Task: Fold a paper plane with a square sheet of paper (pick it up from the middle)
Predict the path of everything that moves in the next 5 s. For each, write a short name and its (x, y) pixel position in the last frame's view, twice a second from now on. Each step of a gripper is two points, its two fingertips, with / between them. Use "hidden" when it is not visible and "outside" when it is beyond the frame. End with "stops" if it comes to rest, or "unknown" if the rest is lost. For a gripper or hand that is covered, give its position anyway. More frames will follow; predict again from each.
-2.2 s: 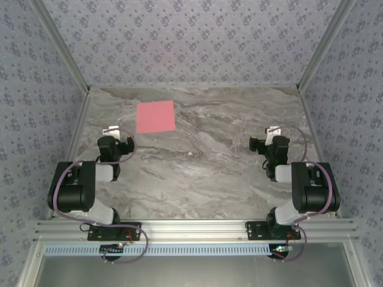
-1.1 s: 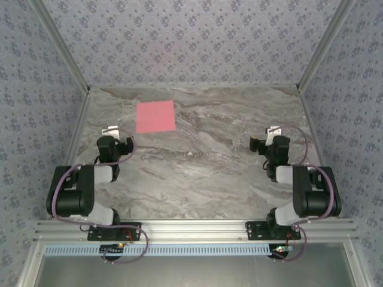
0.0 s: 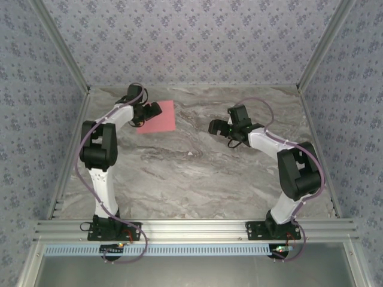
pink paper sheet: (156, 117) (161, 120) (191, 142) (196, 147) (197, 151) (202, 164) (205, 168) (205, 168) (205, 168) (205, 165) (200, 158)
robot's left gripper: (144, 121)/(158, 112) (151, 129)/(166, 122) (181, 153)/(197, 148) (157, 140)/(171, 130) (134, 150)/(148, 136) (135, 152)/(149, 138) (135, 154)/(149, 140) (135, 155)/(149, 140) (135, 155)/(149, 141) (135, 155)/(149, 141) (146, 157)/(157, 142)
robot's right gripper: (212, 128)/(230, 132) (212, 129)/(230, 134) (217, 131)/(235, 136) (202, 136)/(208, 137) (181, 143)/(187, 143) (189, 164)/(196, 163) (198, 160)/(215, 158) (196, 168)/(215, 163) (198, 169)/(214, 165) (202, 167)/(213, 165) (185, 141)/(188, 143)

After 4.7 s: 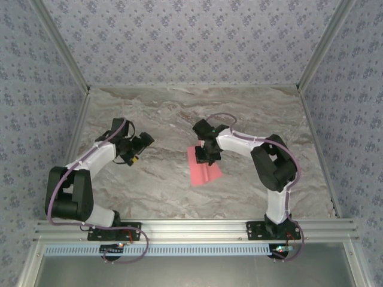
pink paper sheet: (204, 163) (197, 155) (194, 150) (195, 148) (196, 147) (197, 149) stops
robot's left gripper: (138, 158)/(151, 143) (153, 153)/(163, 139) (175, 157)/(183, 146) (185, 151)/(189, 146) (192, 143)/(192, 143) (195, 147)/(195, 147) (191, 150)/(191, 150) (188, 151)/(192, 148) (177, 143)/(184, 139) (179, 142)/(186, 138) (180, 143)/(187, 140)
robot's right gripper: (200, 162)/(204, 162) (185, 141)/(188, 143) (196, 148)/(201, 152) (197, 146)/(203, 151) (202, 139)/(210, 145) (210, 143)/(220, 149) (202, 149)/(211, 153) stops

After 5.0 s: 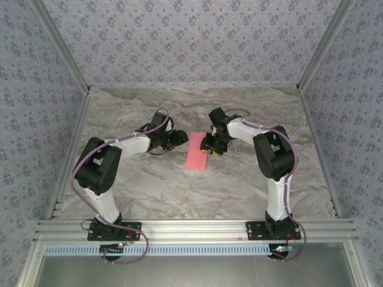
robot's left gripper: (180, 144)/(187, 140) (181, 145)/(187, 141) (187, 149)/(191, 147) (192, 148)/(195, 146) (192, 150)/(196, 148) (194, 150)/(197, 148) (194, 152)/(197, 151) (194, 154)/(196, 153) stops
robot's right gripper: (204, 152)/(212, 154) (204, 153)/(212, 155) (204, 153)/(212, 156) (204, 153)/(212, 156) (205, 154)/(212, 156) (204, 154)/(212, 156) (204, 154)/(212, 156) (203, 151)/(212, 154) (205, 142)/(207, 142) (198, 148)/(198, 148) (204, 150)/(204, 150)

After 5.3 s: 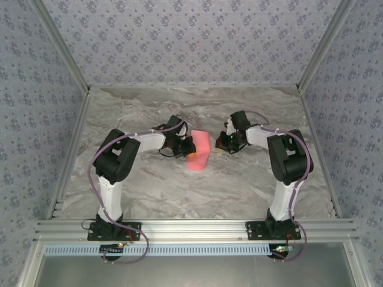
robot's right gripper: (215, 147)/(215, 147) (203, 146)/(203, 146) (214, 136)/(214, 136) (205, 137)/(205, 137) (216, 129)/(216, 129) (201, 153)/(201, 153) (204, 160)/(204, 160) (202, 158)/(202, 158) (203, 168)/(203, 168) (208, 151)/(208, 151) (203, 137)/(203, 137)

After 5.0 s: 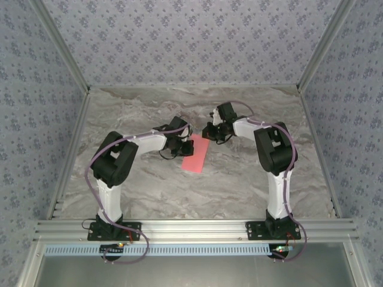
robot's left gripper: (191, 154)/(191, 154) (185, 153)/(185, 153) (189, 166)/(189, 166) (191, 163)/(191, 163) (190, 165)/(190, 165) (190, 166)/(190, 166) (190, 166)/(190, 166) (185, 164)/(185, 164) (183, 163)/(183, 163) (189, 161)/(189, 161) (184, 162)/(184, 162)
robot's right gripper: (202, 137)/(202, 137) (208, 150)/(209, 150) (201, 151)/(201, 151) (195, 158)/(195, 158) (195, 160)/(195, 160) (195, 160)/(195, 160) (204, 157)/(204, 157) (216, 149)/(216, 149) (199, 156)/(199, 156) stops

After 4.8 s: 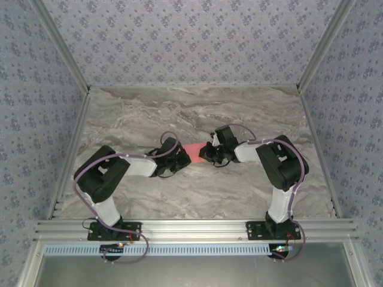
pink paper sheet: (191, 154) (191, 154) (193, 155) (194, 156) (195, 160) (195, 162) (193, 158) stops
robot's left gripper: (188, 161)/(188, 161) (171, 164)/(171, 164) (156, 159)/(159, 158) (131, 160)/(148, 149) (132, 162)/(149, 150) (138, 162)/(155, 151) (139, 163)/(155, 152) (134, 162)/(150, 150) (129, 167)/(145, 153) stops
robot's right gripper: (199, 156)/(199, 156) (202, 157)/(202, 157) (202, 155)/(202, 155) (175, 153)/(177, 153) (183, 173)/(186, 171) (201, 151)/(210, 152) (194, 143)/(202, 143) (183, 155)/(199, 150) (178, 173)/(195, 164) (178, 172)/(196, 164) (182, 170)/(196, 164)

